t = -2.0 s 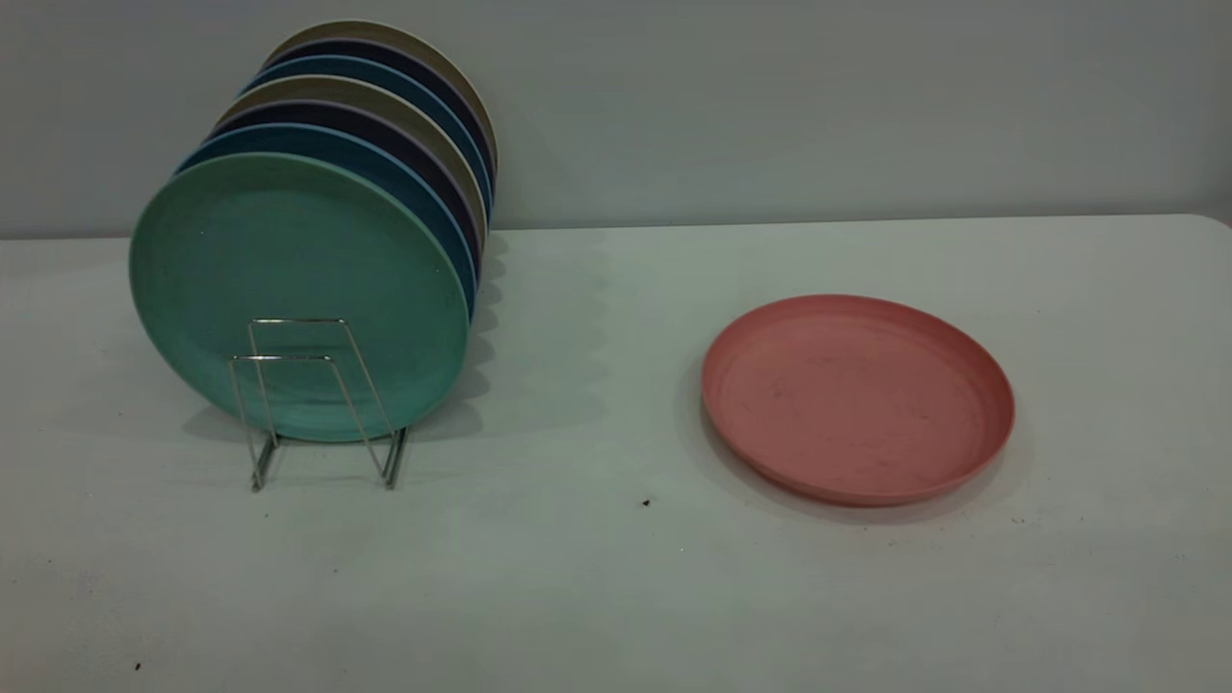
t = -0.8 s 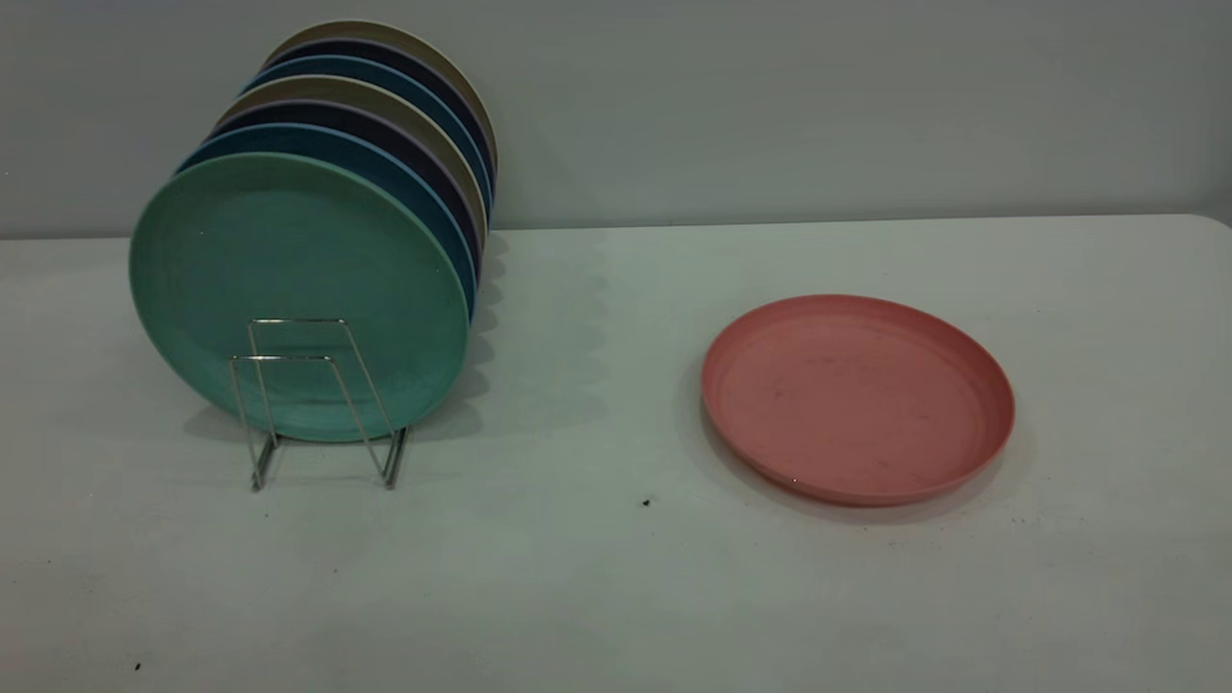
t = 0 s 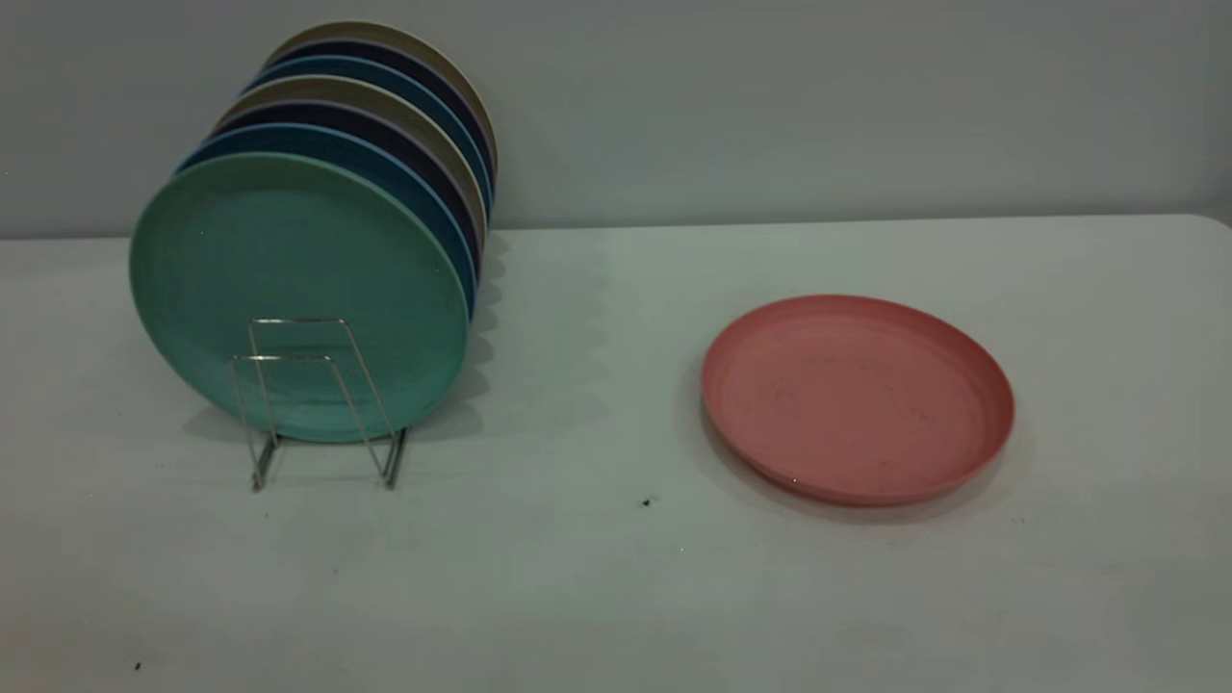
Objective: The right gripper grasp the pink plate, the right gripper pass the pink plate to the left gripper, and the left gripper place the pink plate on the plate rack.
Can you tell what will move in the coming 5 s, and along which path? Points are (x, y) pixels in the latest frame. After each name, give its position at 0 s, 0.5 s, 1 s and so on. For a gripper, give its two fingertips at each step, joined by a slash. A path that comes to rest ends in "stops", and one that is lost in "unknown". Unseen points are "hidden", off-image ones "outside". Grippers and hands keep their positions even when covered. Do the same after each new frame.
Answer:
pink plate: (857, 398) (857, 398) (857, 398) (857, 398) (857, 398) (856, 397) (850, 387) (844, 376) (774, 375) (700, 343) (648, 334)
robot's left gripper: outside outside (93, 140)/(156, 109) (147, 161)/(208, 125) (150, 163)/(210, 126) (152, 165)/(211, 128) (153, 165)/(212, 127) (225, 219)/(278, 178) (330, 296)/(375, 250) (342, 337)/(388, 294) (385, 320)/(431, 275)
robot's right gripper: outside outside (1017, 182)/(1060, 196) (1033, 324)/(1072, 340) (998, 374)/(1034, 389) (994, 389)/(1030, 404) (984, 408)/(995, 415) (976, 409)/(977, 410) (918, 354)/(919, 354) (839, 338)/(840, 340) (796, 343)/(797, 344)

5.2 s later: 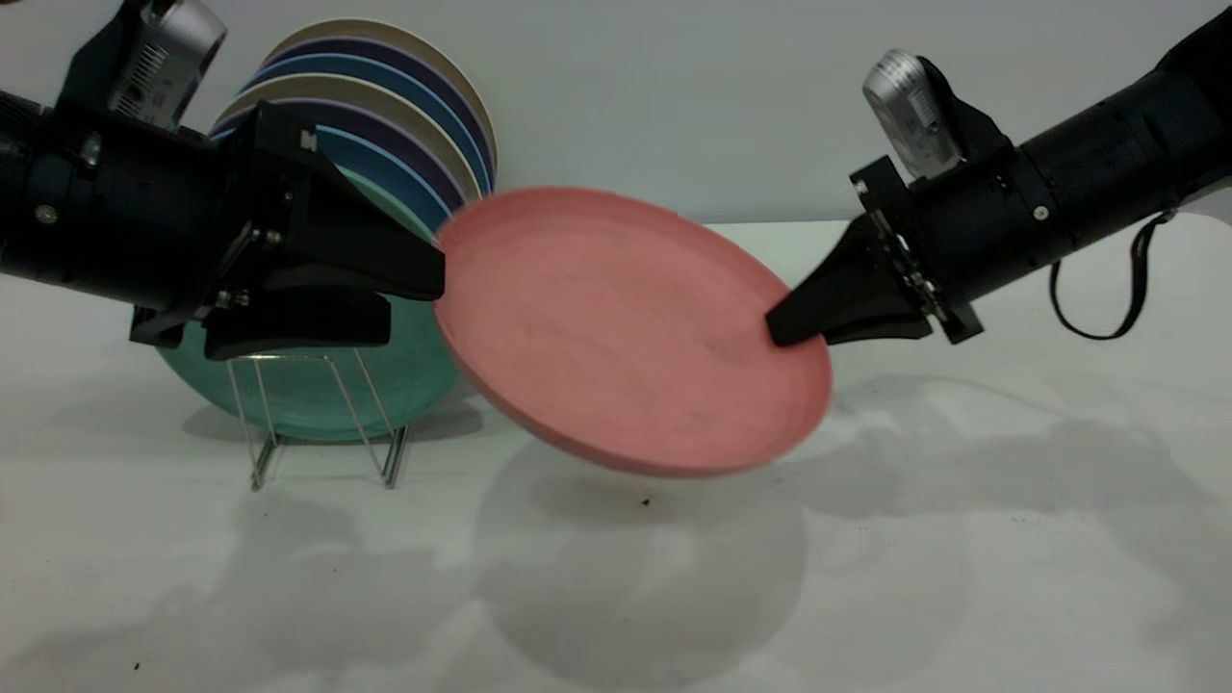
pink plate: (631, 331) (538, 345) (465, 366) (453, 406) (397, 373) (293, 263) (210, 193) (194, 157) (206, 187) (228, 249) (250, 311)
robot's left gripper: (391, 321)/(439, 277) (392, 308)/(439, 262) (394, 301)/(406, 290) (395, 321)/(407, 312) (389, 260)/(399, 262) (310, 123)/(312, 138) (237, 49)/(235, 68) (245, 44)/(241, 64) (264, 82)/(260, 101) (291, 149)/(288, 167) (311, 219)/(308, 235)
robot's right gripper: (774, 333)/(775, 334) (652, 350)/(654, 351) (635, 330)/(639, 335) (696, 257)/(721, 302) (942, 313)/(965, 352) (983, 337)/(1000, 359) (1105, 276)/(1128, 289) (1187, 281)/(1219, 290) stops

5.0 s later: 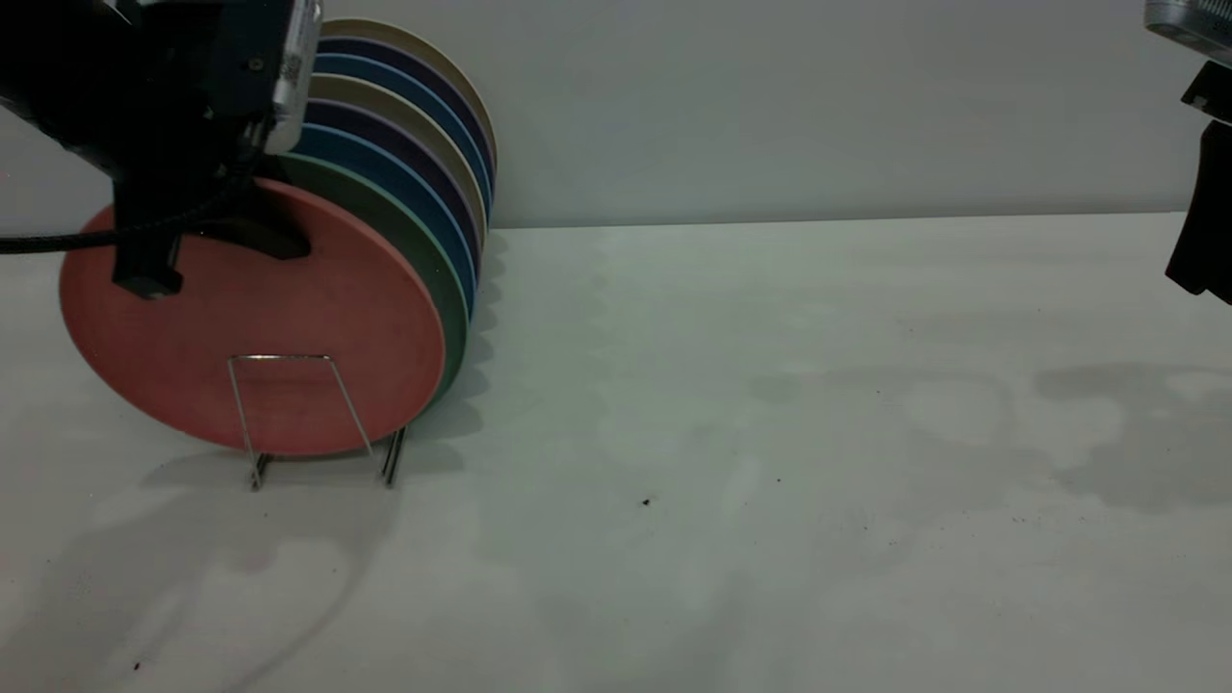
pink plate: (252, 316) (278, 329) stops
robot's left gripper: (312, 220)/(310, 237) (318, 205)/(316, 233) (315, 175)/(311, 231) (289, 56)/(282, 121) outside outside outside outside outside outside outside
robot's right gripper: (1186, 280)/(1219, 290) (1186, 280)/(1219, 290) (1186, 280)/(1219, 290) (1186, 280)/(1219, 290) (1201, 282)/outside outside outside outside outside outside outside

